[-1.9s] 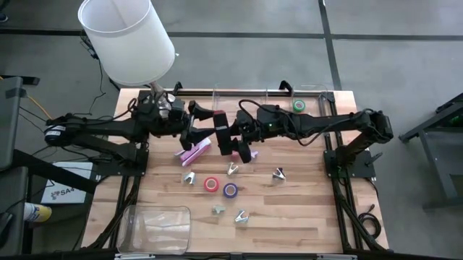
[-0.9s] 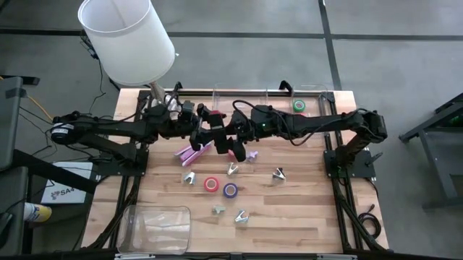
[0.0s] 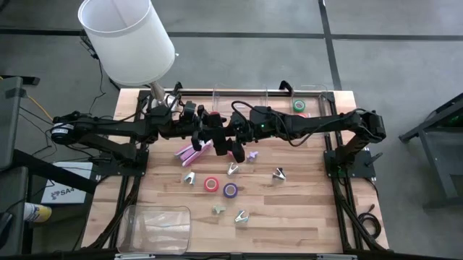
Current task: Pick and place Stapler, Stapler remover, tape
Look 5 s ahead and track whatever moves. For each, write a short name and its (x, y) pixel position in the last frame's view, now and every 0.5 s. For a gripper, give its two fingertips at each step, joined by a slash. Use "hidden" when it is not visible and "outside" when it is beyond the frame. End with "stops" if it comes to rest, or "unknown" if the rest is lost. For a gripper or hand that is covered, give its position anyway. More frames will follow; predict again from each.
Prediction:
red stapler: (218, 133) (218, 134) (205, 139) (179, 156) (160, 181) (151, 207) (158, 220) (160, 218) (161, 217) (162, 218) (165, 222)
robot's left gripper: (227, 120)/(227, 128) (227, 121)/(227, 129) (219, 122)/(220, 130) (192, 150)/(191, 159) (173, 179)/(172, 190) (165, 202)/(164, 213) (171, 216)/(170, 227) (171, 214)/(170, 225) (171, 211)/(171, 221) (169, 212)/(170, 230) (168, 216)/(169, 233)
robot's right gripper: (214, 144)/(214, 136) (214, 145)/(215, 136) (230, 141)/(233, 129) (248, 134)/(253, 122) (249, 136)/(253, 125) (249, 145)/(253, 132) (251, 152)/(253, 138) stops

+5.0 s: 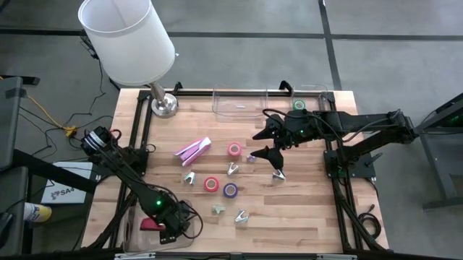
robot's left gripper: (168, 216)/(169, 233) (166, 215)/(169, 232) (178, 186)/(189, 201) (192, 152)/(204, 164) (194, 136)/(205, 150) (194, 135)/(204, 149) (186, 144)/(195, 157) (183, 151)/(192, 165) (185, 156)/(190, 164) (186, 155)/(191, 162) (183, 153)/(188, 161)
robot's right gripper: (251, 154)/(253, 139) (252, 159)/(253, 144) (253, 159)/(254, 144) (254, 161)/(254, 145) (255, 159)/(257, 144) (257, 158)/(260, 143) stops

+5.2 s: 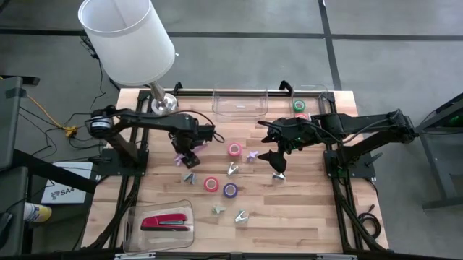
light purple stapler: (190, 152) (180, 169) (172, 188) (168, 208) (166, 224) (163, 235) (164, 240) stops
robot's left gripper: (181, 154)/(186, 162) (171, 169)/(175, 178) (167, 186)/(170, 197) (160, 213)/(162, 224) (152, 225)/(153, 238) (151, 232)/(151, 244) (154, 230)/(151, 243) (155, 232)/(152, 245) (153, 231)/(151, 246) (151, 229)/(149, 247) (149, 231)/(147, 249)

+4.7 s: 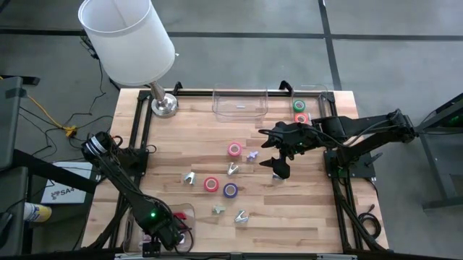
robot's left gripper: (151, 229)/(149, 248) (150, 233)/(149, 246) (152, 229)/(152, 250) (148, 231)/(148, 249) (163, 214)/(166, 231) (174, 193)/(178, 209) (188, 173)/(194, 189) (180, 160)/(189, 173) (183, 163)/(194, 171) (182, 170)/(193, 177) (186, 172)/(198, 179)
robot's right gripper: (260, 164)/(262, 148) (260, 163)/(262, 147) (260, 163)/(262, 147) (260, 163)/(262, 147) (260, 164)/(262, 148) (262, 163)/(265, 148) (268, 159)/(274, 146) (267, 155)/(275, 143) stops

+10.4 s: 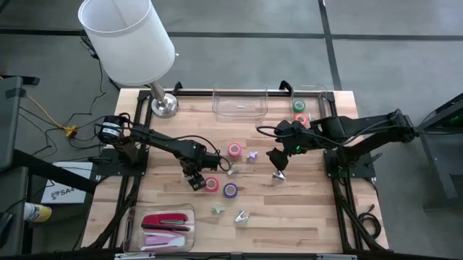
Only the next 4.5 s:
silver staple remover: (190, 178) (190, 178) (191, 178) (203, 168) hidden hidden hidden hidden hidden (225, 111)
robot's left gripper: (190, 172)/(194, 181) (190, 174)/(193, 180) (190, 175)/(192, 179) (203, 167)/(205, 171) (219, 139)/(222, 141) (231, 115)/(235, 117) (224, 98)/(228, 99) (226, 103)/(230, 103) (226, 102)/(232, 104) (228, 105)/(233, 107)

